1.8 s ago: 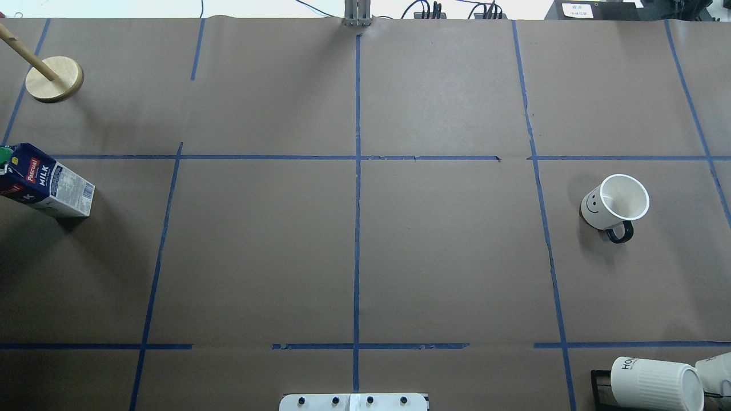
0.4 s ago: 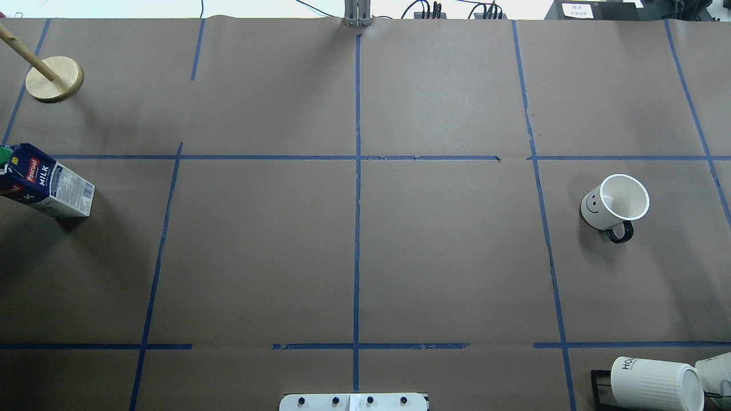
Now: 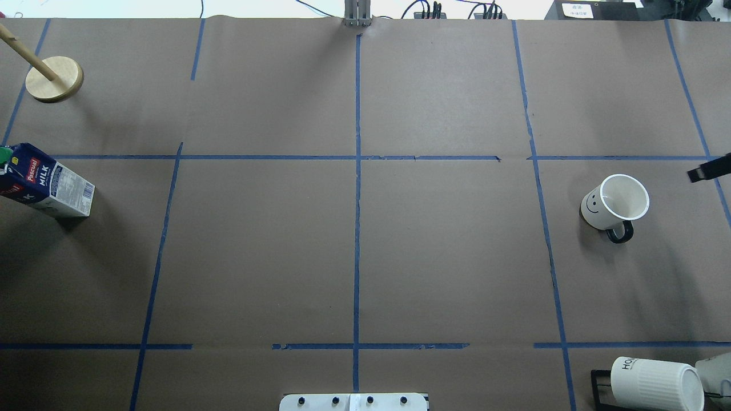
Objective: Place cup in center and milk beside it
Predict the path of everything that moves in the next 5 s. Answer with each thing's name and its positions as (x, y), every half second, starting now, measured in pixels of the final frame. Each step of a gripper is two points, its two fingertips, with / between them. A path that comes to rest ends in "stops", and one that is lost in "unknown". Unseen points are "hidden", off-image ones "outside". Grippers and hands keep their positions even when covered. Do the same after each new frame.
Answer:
white mug with black handle: (614, 204) (614, 204) (614, 204) (614, 204) (613, 205) (582, 187) (506, 162) (426, 160) (386, 167) (376, 175) (378, 177)
robot's right gripper: (670, 184)/(707, 173) (630, 188)/(665, 176) (612, 203)/(646, 190) (608, 210)/(641, 197) (617, 207)/(622, 205) (601, 194)/(603, 194) (520, 169)/(522, 169) (432, 169)/(435, 169) (401, 179)/(404, 179) (395, 184)/(397, 184) (391, 186)/(399, 187)

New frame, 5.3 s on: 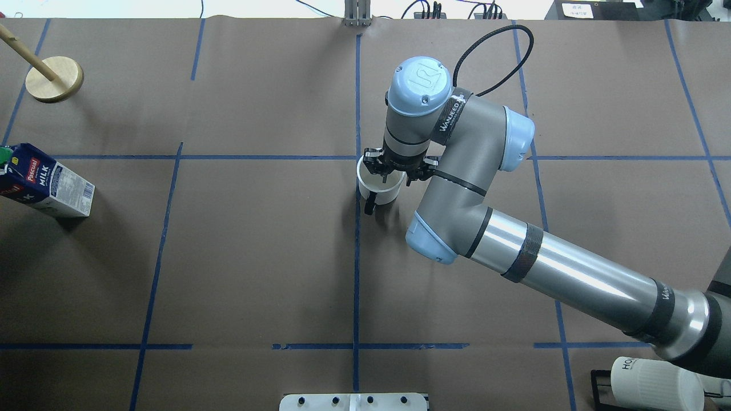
blue and white milk carton: (45, 182) (45, 182) (45, 182) (45, 182) (45, 182) (45, 182) (45, 182) (45, 182) (45, 182) (54, 164) (138, 150)
robot's left gripper: outside outside outside outside outside outside outside/(13, 155) outside/(14, 163) outside/(16, 170) (1, 151)/(24, 153) (90, 120)/(114, 122)
robot's right gripper: (380, 177)/(406, 181) (410, 133)/(456, 140) (529, 111)/(573, 111) (675, 139)/(714, 128) outside outside stops

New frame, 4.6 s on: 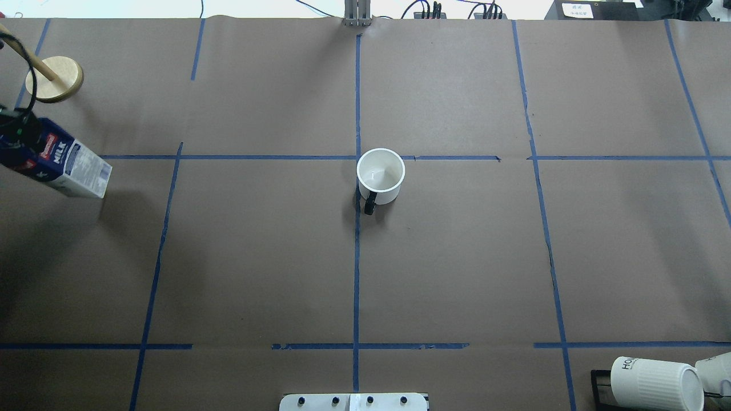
blue and white milk carton: (57, 158) (161, 148) (252, 156) (330, 167) (339, 169) stops
robot's left gripper: (10, 141)/(34, 143) (126, 126)/(149, 127) (258, 145)/(281, 146) (315, 158)/(336, 157) (314, 158)/(346, 158) (299, 146)/(348, 147) (208, 127)/(261, 135) (34, 115)/(84, 133) outside outside outside

